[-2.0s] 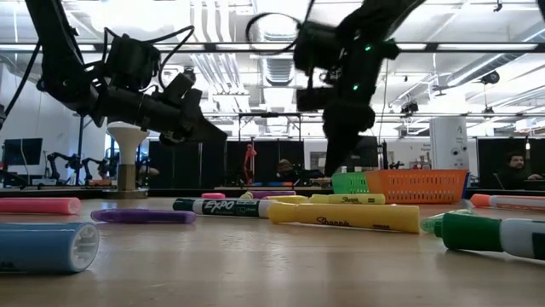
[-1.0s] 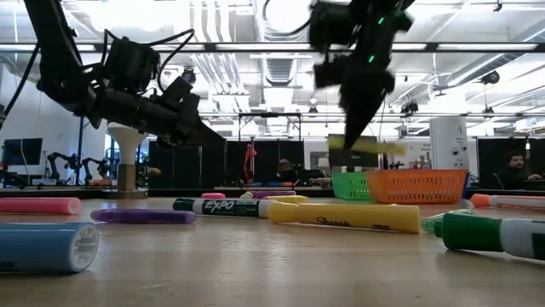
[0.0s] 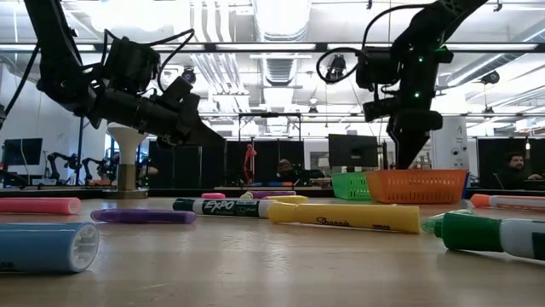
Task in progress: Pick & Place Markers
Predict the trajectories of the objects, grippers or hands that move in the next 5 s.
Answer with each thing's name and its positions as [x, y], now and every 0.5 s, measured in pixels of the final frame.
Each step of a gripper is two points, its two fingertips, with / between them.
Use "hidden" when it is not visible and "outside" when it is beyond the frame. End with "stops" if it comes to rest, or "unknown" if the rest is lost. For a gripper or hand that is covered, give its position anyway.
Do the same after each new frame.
slim pink highlighter: [213, 196] [213, 196] [213, 196] [213, 196] [213, 196] [211, 196] [202, 196] [200, 191] [209, 172] [212, 170] [214, 169]
robot's left gripper: [223, 142]/[223, 142] [223, 143]/[223, 143] [230, 143]/[230, 143] [233, 158]/[233, 158] [216, 180]/[215, 180] [222, 187]/[221, 189] [213, 196]/[211, 198] [205, 189]/[205, 189] [220, 169]/[219, 170] [222, 169]/[221, 170] [223, 166]/[222, 167]
robot's right gripper: [400, 173]/[399, 172] [381, 158]/[382, 159] [339, 115]/[339, 115] [339, 116]/[339, 116] [339, 114]/[339, 114] [339, 113]/[339, 113] [339, 112]/[339, 112] [339, 111]/[339, 111] [339, 111]/[339, 111] [339, 111]/[339, 111] [343, 116]/[343, 117]

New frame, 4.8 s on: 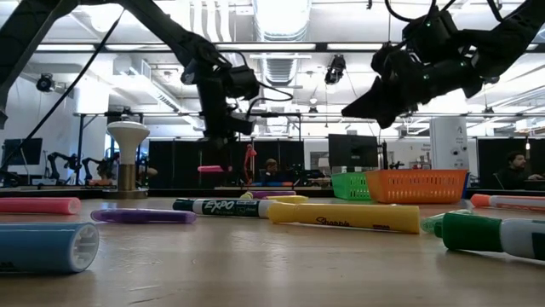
slim pink highlighter: [215, 169] [214, 169] [203, 175] [201, 166] [198, 158] [255, 112] [270, 84] [274, 71] [299, 87] [369, 128] [416, 160]
robot's left gripper: [225, 167]/[224, 168] [223, 168]/[223, 169] [213, 173]/[212, 174] [211, 167]/[210, 168] [208, 158]/[207, 159] [262, 110]/[262, 111] [275, 52]/[275, 51] [276, 56]/[276, 54] [265, 54]/[266, 49] [230, 79]/[230, 76] [226, 85]/[226, 85]
robot's right gripper: [341, 113]/[341, 114] [343, 116]/[343, 117] [344, 119]/[344, 119] [344, 120]/[344, 120] [345, 121]/[345, 122] [332, 97]/[331, 103] [291, 81]/[291, 91] [269, 67]/[268, 75] [278, 72]/[278, 75] [381, 129]/[384, 129] [414, 178]/[417, 177]

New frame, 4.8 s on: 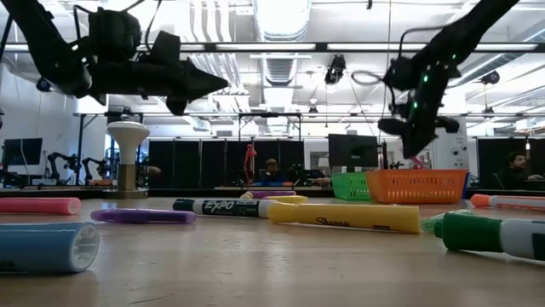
green-capped dry-erase marker: [521, 237] [521, 237] [521, 237] [521, 237] [521, 237] [524, 240] [524, 221] [465, 120] [351, 94] [355, 150] hidden
robot's left gripper: [227, 83]/[227, 83] [226, 85]/[226, 85] [222, 93]/[222, 93] [220, 96]/[220, 96] [220, 97]/[220, 97] [219, 102]/[219, 102] [216, 105]/[216, 105] [216, 105]/[216, 105] [217, 104]/[217, 104] [216, 107]/[216, 107] [214, 112]/[214, 112]
robot's right gripper: [407, 160]/[410, 160] [414, 181]/[420, 180] [398, 148]/[403, 148] [412, 130]/[415, 131] [451, 128]/[462, 142] outside outside [476, 92]/[478, 98] [354, 95]/[360, 96] [353, 164]/[358, 165] [349, 183]/[358, 184]

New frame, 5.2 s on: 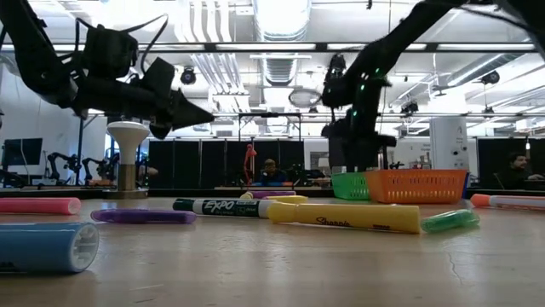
yellow highlighter: [247, 197] [247, 197] [247, 197] [247, 197] [247, 197] [247, 197] [231, 197] [239, 139] [250, 79] [251, 70] [252, 60]
robot's left gripper: [213, 118]/[213, 118] [207, 142]/[207, 142] [218, 146]/[222, 143] [240, 171]/[253, 166] [239, 187]/[253, 185] [239, 199]/[253, 197] [238, 199]/[246, 199] [242, 155]/[246, 155] [254, 58]/[255, 53] [260, 31]/[260, 26] [260, 29]/[260, 24]
robot's right gripper: [349, 173]/[358, 174] [341, 136]/[342, 136] [347, 130]/[347, 130] [348, 134]/[348, 134] [347, 134]/[348, 134] [347, 134]/[348, 134] [347, 133]/[347, 133] [345, 132]/[346, 132] [333, 84]/[333, 89] [278, 41]/[276, 57] [250, 36]/[248, 50]

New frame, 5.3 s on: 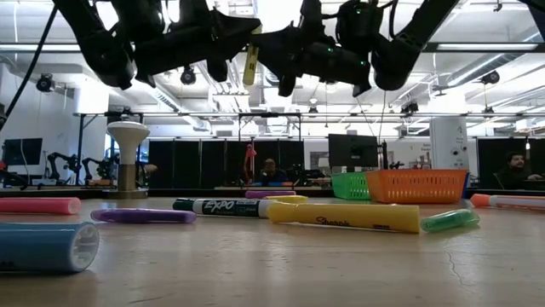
yellow highlighter: [252, 55] [304, 85] [375, 139] hidden hidden hidden hidden hidden hidden hidden hidden
slim purple highlighter: [143, 217] [143, 217] [143, 217] [143, 217] [143, 217] [143, 217] [143, 217] [143, 217] [131, 218] [101, 223] [95, 228]
robot's left gripper: [260, 30]/[260, 25] [248, 39]/[248, 30] [234, 55]/[234, 50] [231, 66]/[230, 64] [231, 71]/[231, 70] [235, 104]/[236, 103] [221, 133]/[221, 133] [151, 163]/[150, 158] [107, 213]/[101, 218] [100, 216]/[99, 217] [154, 171]/[153, 171]
robot's right gripper: [248, 38]/[247, 45] [275, 68]/[275, 72] [379, 149]/[378, 149] [400, 181]/[399, 179] [401, 177]/[397, 173] [370, 150]/[370, 150] [363, 131]/[363, 131] [364, 124]/[364, 124] [363, 111]/[363, 111] [363, 105]/[363, 105] [366, 114]/[366, 114]

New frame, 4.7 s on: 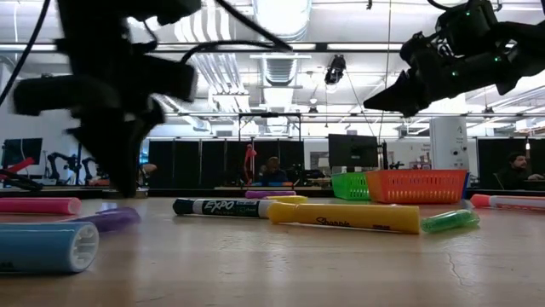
slim purple highlighter: [89, 224] [99, 230] [96, 230] [92, 219] [118, 166] [271, 110] [294, 77] [308, 82] [342, 106] [395, 144] hidden
robot's left gripper: [127, 196]/[127, 196] [143, 165]/[143, 162] [135, 202]/[138, 198] [115, 236]/[114, 241] [169, 163]/[170, 163] [309, 77]/[309, 75] [299, 55]/[299, 53] [298, 53]/[298, 51] [284, 50]/[284, 43] [242, 63]/[241, 59] [239, 68]/[238, 65]
robot's right gripper: [363, 105]/[363, 106] [367, 113]/[367, 113] [370, 106]/[370, 107] [369, 96]/[369, 97] [375, 101]/[374, 101] [360, 95]/[359, 100] [308, 67]/[310, 80] [283, 65]/[284, 73] [299, 79]/[300, 82] [402, 142]/[404, 142] [415, 174]/[418, 174]

